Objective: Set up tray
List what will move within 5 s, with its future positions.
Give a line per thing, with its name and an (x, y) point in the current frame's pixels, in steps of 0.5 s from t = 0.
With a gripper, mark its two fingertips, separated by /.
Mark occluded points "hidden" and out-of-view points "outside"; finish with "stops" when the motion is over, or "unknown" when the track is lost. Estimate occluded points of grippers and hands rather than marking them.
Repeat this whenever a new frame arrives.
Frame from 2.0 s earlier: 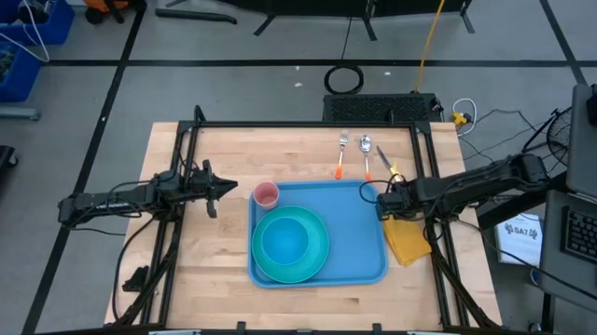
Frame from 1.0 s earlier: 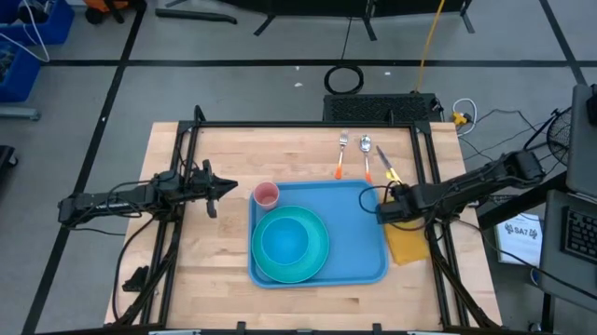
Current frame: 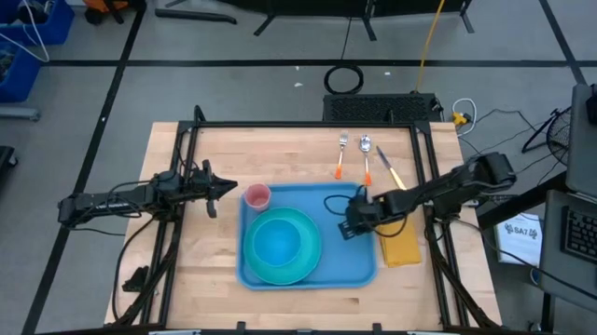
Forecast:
yellow napkin: (397, 233) (397, 233) (397, 233) (397, 233) (396, 232) (392, 230) (388, 228) stops
robot's right gripper: (356, 231)/(356, 231) (352, 223)/(352, 223) (367, 206)/(367, 206) (393, 218)/(393, 218) (389, 226)/(389, 226) (397, 213)/(397, 213) (395, 214)/(398, 213) (391, 222)/(400, 220) (390, 222)/(399, 220) (371, 226)/(378, 225) (385, 221)/(387, 221)

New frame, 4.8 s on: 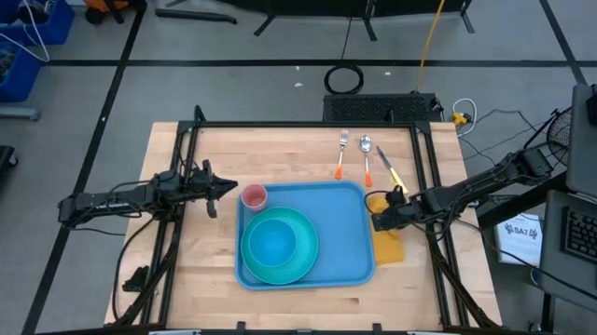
yellow napkin: (384, 229) (384, 224) (359, 229) (339, 236) (339, 246) (344, 243) (344, 240) (343, 233) stops
robot's right gripper: (378, 224)/(384, 223) (381, 216)/(382, 216) (352, 215)/(352, 215) (346, 233)/(346, 233) (343, 247)/(343, 247) (349, 234)/(349, 233) (348, 239)/(353, 236) (344, 226)/(353, 220) (345, 205)/(354, 200) (343, 215)/(343, 215) (342, 213)/(342, 213)

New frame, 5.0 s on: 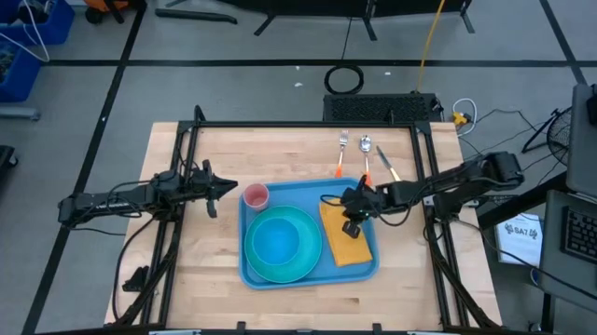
robot's right gripper: (342, 213)/(342, 213) (344, 213)/(344, 213) (352, 212)/(352, 212) (342, 214)/(342, 214) (321, 169)/(321, 169) (341, 140)/(342, 139) (332, 152)/(342, 147) (334, 154)/(344, 151) (334, 160)/(344, 157) (333, 158)/(339, 157) (335, 156)/(335, 156)

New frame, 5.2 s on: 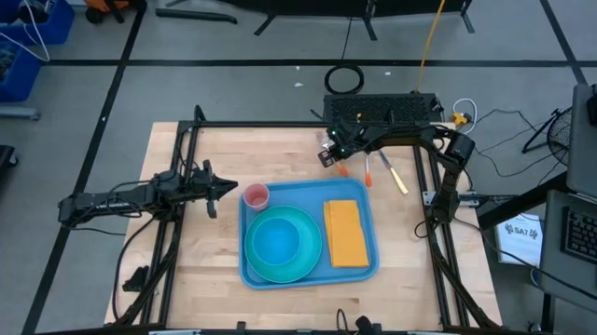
orange-handled fork: (332, 154) (318, 185) (338, 222) (339, 232) stops
robot's right gripper: (330, 154)/(330, 154) (317, 187)/(317, 187) (339, 217)/(339, 217) (337, 230)/(337, 230) (339, 229)/(339, 229) (333, 233)/(333, 233) (334, 233)/(334, 233) (332, 231)/(337, 231) (341, 181)/(347, 179) (364, 155)/(368, 154) (362, 160)/(368, 159)

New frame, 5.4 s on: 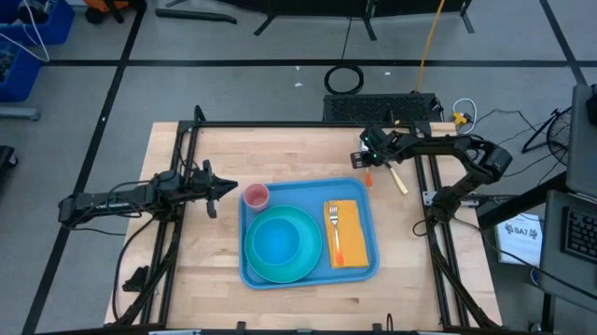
orange-handled spoon: (366, 160) (352, 161) (344, 186) (349, 221) (347, 229) stops
robot's right gripper: (362, 161)/(367, 161) (357, 156)/(358, 156) (337, 182)/(337, 182) (345, 220)/(345, 220) (345, 231)/(345, 231) (344, 230)/(344, 230) (344, 229)/(344, 229) (342, 230)/(344, 230) (340, 230)/(344, 230) (346, 199)/(350, 197) (399, 185)/(403, 184)

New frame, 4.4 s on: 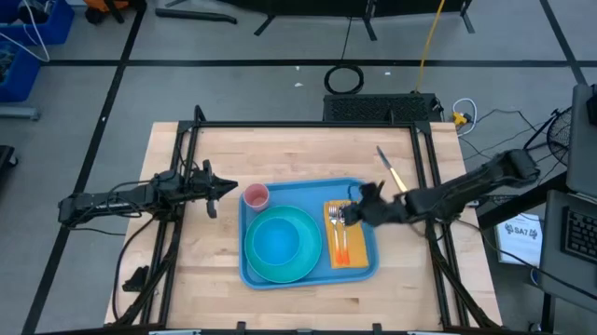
cream-handled knife: (392, 170) (392, 170) (392, 170) (392, 170) (392, 170) (391, 170) (391, 170) (384, 173) (360, 183) (361, 218) (358, 232)
robot's right gripper: (340, 208)/(344, 207) (398, 186)/(402, 185) (397, 181)/(404, 178) (391, 184)/(398, 182) (392, 179)/(398, 177) (396, 180)/(402, 179) (397, 190)/(404, 189) (387, 190)/(390, 190) (363, 201)/(365, 202) (361, 235)/(363, 236) (358, 258)/(360, 258)

